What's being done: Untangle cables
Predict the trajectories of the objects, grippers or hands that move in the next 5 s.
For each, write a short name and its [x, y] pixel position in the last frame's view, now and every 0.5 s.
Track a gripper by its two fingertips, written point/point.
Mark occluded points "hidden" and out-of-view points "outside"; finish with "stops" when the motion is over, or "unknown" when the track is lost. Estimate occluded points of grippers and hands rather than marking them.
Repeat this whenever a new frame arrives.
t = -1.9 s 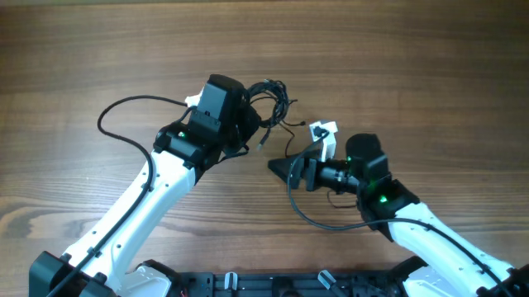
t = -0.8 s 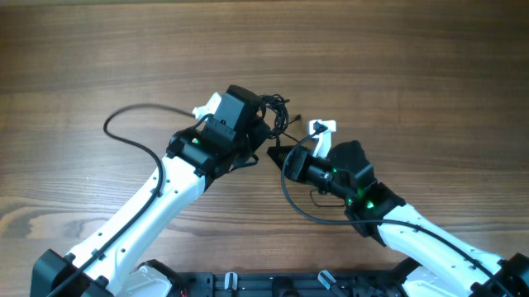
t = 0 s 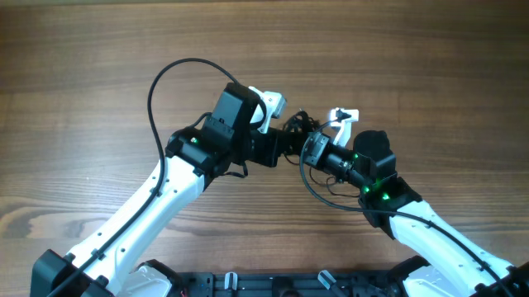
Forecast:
tangled black cables: [300, 132] [297, 139] [276, 114] [299, 110] [303, 111] [299, 122] [314, 125] [314, 129] [313, 134] [318, 141] [325, 148]
robot's left gripper: [287, 145]/[288, 145] [289, 144]/[289, 145] [265, 114]/[265, 114] [288, 121]/[288, 121] [291, 110]/[291, 110] [283, 127]/[283, 127] [304, 134]/[304, 134] [313, 137]/[313, 137] [307, 149]/[307, 149] [301, 144]/[301, 144] [317, 151]/[318, 151]
robot's right gripper: [289, 135]/[291, 136] [292, 128]/[304, 137] [306, 148]/[324, 145] [309, 149]/[323, 142] [316, 143]/[318, 142] [335, 140]/[335, 140] [338, 128]/[338, 128] [322, 146]/[322, 146] stops

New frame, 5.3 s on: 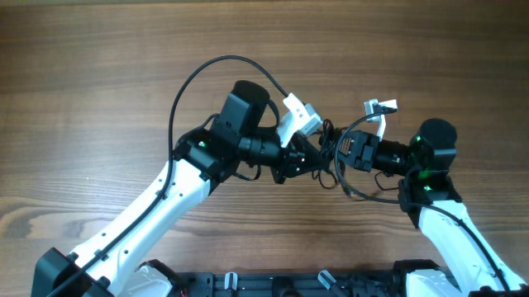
tangled black cables: [329, 153] [315, 138] [288, 120] [288, 130] [306, 130] [308, 117] [317, 116] [294, 120] [283, 133] [287, 146] [287, 156]
robot's left gripper: [327, 163]/[327, 164] [300, 120]/[300, 120] [270, 100]/[270, 100] [267, 113]/[267, 112] [296, 119]/[296, 118] [290, 104]/[290, 104] [303, 106]/[303, 105] [284, 99]/[284, 99] [224, 139]/[224, 139] [207, 129]/[206, 124] [238, 139]/[264, 122]
robot's right gripper: [320, 139]/[321, 139] [349, 128]/[349, 130] [307, 157]/[316, 163] [277, 147]/[296, 143] [280, 131]/[297, 128] [288, 116]/[309, 115] [293, 114]/[310, 115] [310, 124]/[311, 124] [340, 154]/[341, 153] [341, 154]/[342, 154] [295, 151]/[295, 151]

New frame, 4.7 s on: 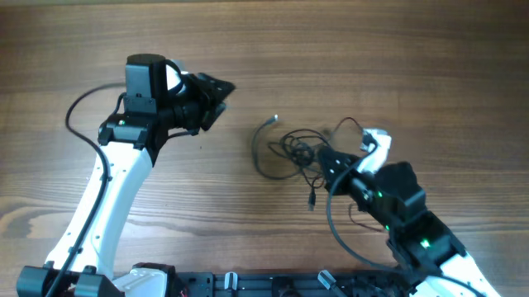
tangled black cables: [299, 154] [279, 158] [288, 158] [297, 158] [299, 157] [289, 156] [284, 152] [289, 145] [279, 160] [275, 181] [278, 181]
robot's left gripper: [226, 105]/[236, 87] [234, 144]/[263, 128] [254, 134]/[278, 124] [291, 131]/[307, 124] [300, 178]/[301, 178] [287, 144]/[287, 144] [289, 119]/[289, 119] [116, 107]/[116, 107] [164, 116]/[174, 109] [222, 136]/[240, 128] [298, 154]/[313, 148]
robot's right gripper: [318, 149]/[319, 149] [285, 153]/[299, 162] [338, 108]/[356, 123] [331, 138]/[354, 158] [342, 162]/[369, 185] [306, 149]/[328, 164] [274, 164]/[278, 166] [341, 138]/[341, 138] [287, 148]/[301, 148] [320, 129]/[346, 141] [367, 136]/[390, 159]

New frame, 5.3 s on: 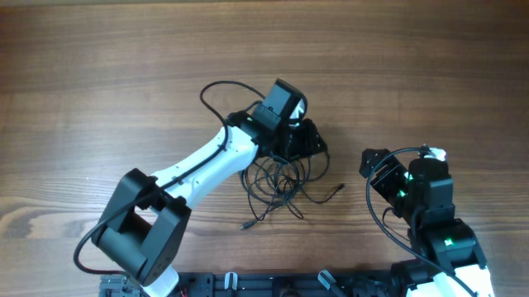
tangled black cables: [280, 181] [279, 180] [279, 181] [281, 155] [281, 138] [290, 137] [308, 140] [266, 151] [247, 154] stops
robot's left gripper: [315, 153]/[327, 149] [306, 141]/[323, 133] [309, 164]/[321, 159] [291, 96]/[291, 96] [300, 107]/[300, 107] [294, 110]/[294, 110] [201, 77]/[201, 77] [188, 85]/[192, 79] [180, 154]/[217, 130] [208, 152]/[231, 139] [196, 161]/[218, 152]
robot's right gripper: [366, 152]/[391, 178] [365, 157]/[390, 183] [356, 162]/[382, 188] [334, 152]/[358, 170] [297, 140]/[311, 135] [328, 138]/[328, 138] [418, 164]/[419, 164] [384, 141]/[401, 167] [377, 146]/[393, 171] [376, 149]/[392, 173] [375, 151]/[392, 175]

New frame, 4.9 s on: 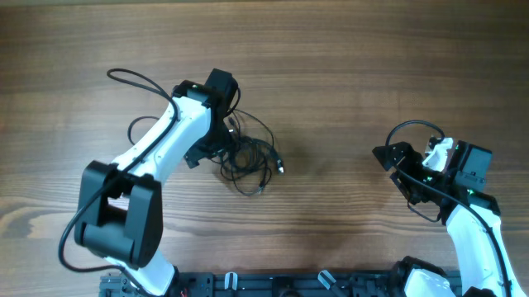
tangled black cables: [247, 154] [243, 157] [237, 165] [236, 170] [238, 168] [241, 167] [244, 167] [267, 165] [296, 162] [324, 159] [328, 160]
robot's left gripper: [197, 162]/[221, 151] [210, 165]/[210, 165] [216, 131]/[216, 131] [229, 132]/[229, 132] [227, 129]/[227, 129] [227, 129]/[227, 129] [238, 134]/[238, 134] [194, 141]/[194, 140] [100, 143]/[100, 143] [145, 137]/[150, 121] [257, 122]/[286, 111]
robot's right gripper: [375, 150]/[392, 175] [344, 159]/[363, 173] [284, 158]/[290, 158] [249, 174]/[259, 170] [237, 182]/[250, 161] [229, 194]/[241, 176] [233, 184]/[238, 179] [281, 162]/[281, 162] [387, 156]/[388, 156] [355, 143]/[381, 162] [402, 169]/[425, 205]

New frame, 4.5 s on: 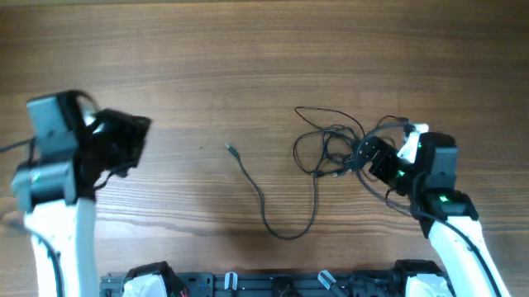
tangled black cables: [324, 159] [328, 160] [332, 161] [332, 161] [330, 158] [299, 150] [266, 158] [313, 156] [316, 158] [320, 159] [325, 160]
robot's left gripper: [145, 137]/[150, 121] [257, 122]/[286, 111] [339, 162]/[368, 164] [345, 170]/[357, 162] [339, 165]/[339, 165] [299, 139]/[299, 139] [232, 107]/[233, 107] [103, 92]/[104, 92] [205, 99]/[221, 88] [292, 115]/[319, 132] [321, 170]/[350, 168]
robot's right gripper: [355, 143]/[381, 162] [402, 169]/[425, 205] [416, 157]/[438, 194] [414, 161]/[438, 198] [388, 162]/[418, 190] [326, 135]/[343, 151] [326, 147]/[327, 148] [400, 149]/[401, 151] [337, 130]/[355, 137] [387, 135]/[414, 165] [416, 145]/[442, 179]

